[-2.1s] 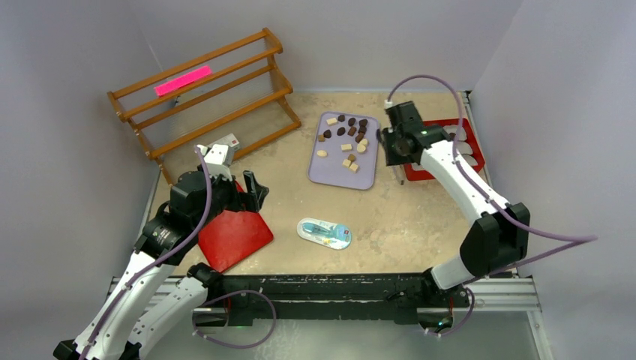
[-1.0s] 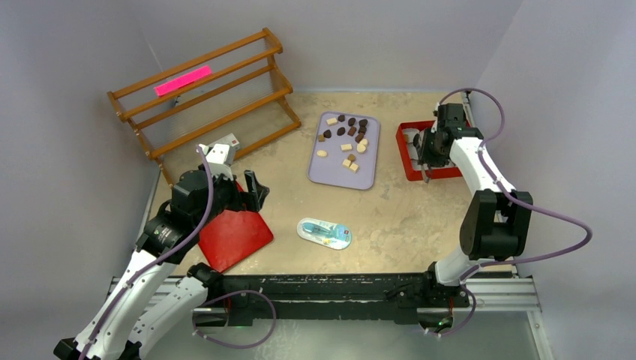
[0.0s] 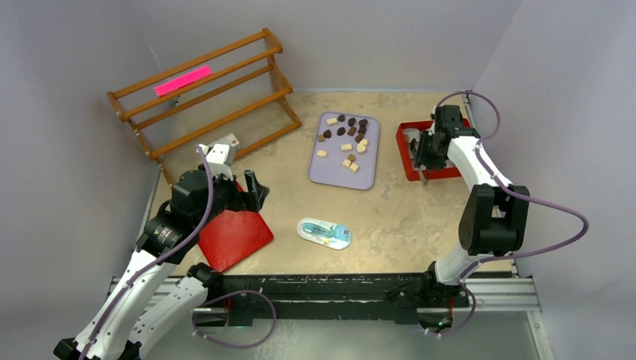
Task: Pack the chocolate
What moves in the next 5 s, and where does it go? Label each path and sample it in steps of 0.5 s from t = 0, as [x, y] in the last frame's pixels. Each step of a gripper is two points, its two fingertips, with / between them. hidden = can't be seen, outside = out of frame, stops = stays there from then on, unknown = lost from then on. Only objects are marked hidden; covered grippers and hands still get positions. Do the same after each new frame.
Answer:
metal tongs with black tips: [418, 161] [423, 148] [382, 155] [375, 168] [372, 176] [371, 178] [370, 179] [371, 178] [373, 174] [385, 165] [429, 157]
square white chocolate: [354, 167] [354, 167] [354, 167] [354, 167] [354, 167] [354, 167] [353, 166] [353, 164] [356, 159] [370, 147] [420, 138]
robot's right gripper: [417, 165]/[427, 168] [417, 150]/[426, 151] [377, 158]/[387, 157] [372, 177]/[382, 172] [371, 183]/[381, 178] [370, 185]/[378, 180] [370, 186]/[376, 182] [372, 185]/[377, 181] [372, 181]/[377, 178] [386, 169]/[392, 167] [428, 162]/[435, 162]

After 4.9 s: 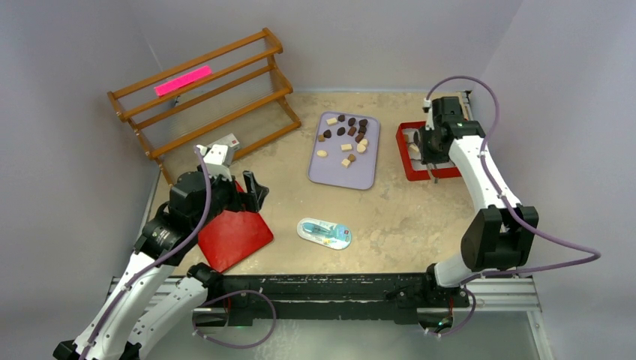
metal tongs with black tips: [426, 157] [440, 158] [441, 160] [441, 161] [443, 154] [421, 145] [385, 154] [365, 170] [361, 174] stops
square white chocolate: [420, 138] hidden hidden [436, 153] [436, 153] hidden hidden [436, 153] stops
robot's right gripper: [425, 162]/[431, 161] [439, 165]/[445, 166] [438, 164]/[445, 165] [438, 164]/[447, 166] [438, 159]/[448, 161] [416, 149]/[425, 149] [376, 158]/[385, 156] [362, 179]/[371, 175] [361, 182]/[370, 177] [357, 180]/[366, 176] [353, 181]/[361, 177]

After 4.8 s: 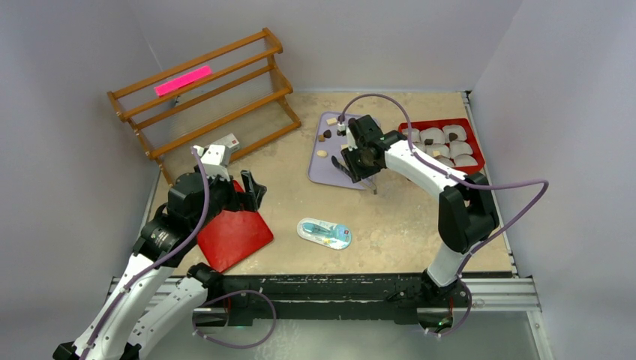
metal tongs with black tips: [357, 173] [355, 173] [355, 176] [356, 176] [358, 169] [361, 162] [361, 162] [362, 164] [363, 166] [371, 161] [394, 153]
square white chocolate: [346, 163] [346, 163] hidden hidden hidden [328, 140] stops
robot's right gripper: [354, 180]/[362, 176] [352, 180]/[361, 176] [354, 182]/[361, 179] [355, 182]/[361, 179] [358, 172]/[363, 170] [360, 165]/[365, 163] [360, 168]/[367, 164] [360, 171]/[368, 167] [362, 173]/[368, 170] [365, 166]/[371, 164] [394, 155]/[400, 154]

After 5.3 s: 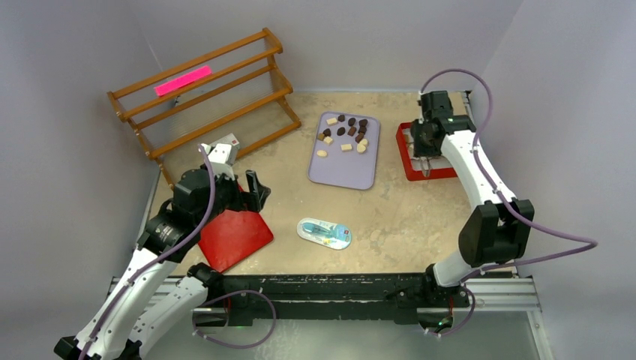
metal tongs with black tips: [420, 150] [453, 158] [458, 159] [455, 161] [458, 157] [442, 146] [399, 143] [381, 152] [372, 159] [371, 163] [370, 164]
robot's right gripper: [420, 155]/[427, 155] [452, 161]/[458, 162] [457, 162]/[463, 164] [453, 164]/[461, 167] [457, 161]/[466, 164] [442, 149]/[451, 151] [395, 147]/[404, 147] [374, 156]/[384, 155] [369, 166]/[378, 164] stops

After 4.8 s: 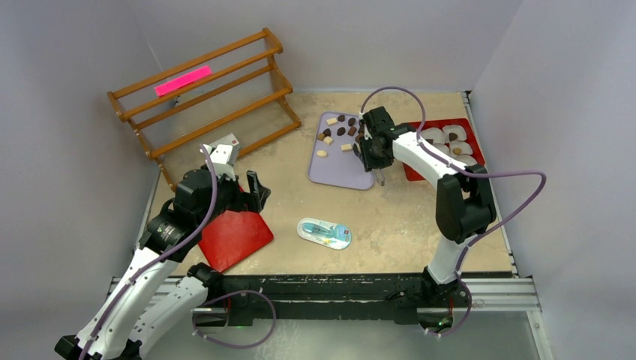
metal tongs with black tips: [370, 164] [370, 164] [373, 160] [384, 156] [417, 157] [447, 164] [460, 171] [464, 174] [464, 175] [463, 173] [469, 157]
robot's right gripper: [368, 169]/[377, 167] [369, 168]/[375, 167] [372, 164]/[377, 163] [380, 160]/[386, 159] [416, 160]/[423, 160] [448, 169]/[454, 171] [461, 176]/[467, 178] [464, 177]/[470, 180] [463, 177]/[471, 180] [463, 175]/[473, 179] [465, 159]/[475, 162]

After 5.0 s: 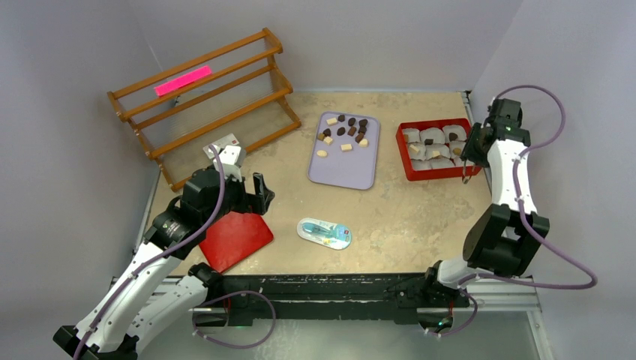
metal tongs with black tips: [469, 156] [417, 138] [377, 146] [357, 153] [357, 154] [355, 159] [354, 162] [357, 160] [373, 155] [410, 161] [432, 169]
robot's right gripper: [465, 159]/[475, 163] [418, 144]/[427, 145] [371, 151]/[380, 150] [356, 160]/[366, 158] [355, 161]/[365, 159] [353, 165]/[363, 162] [356, 169]/[364, 166] [357, 168]/[364, 166] [369, 157]/[376, 155] [408, 165]/[415, 165] [430, 175]/[437, 175]

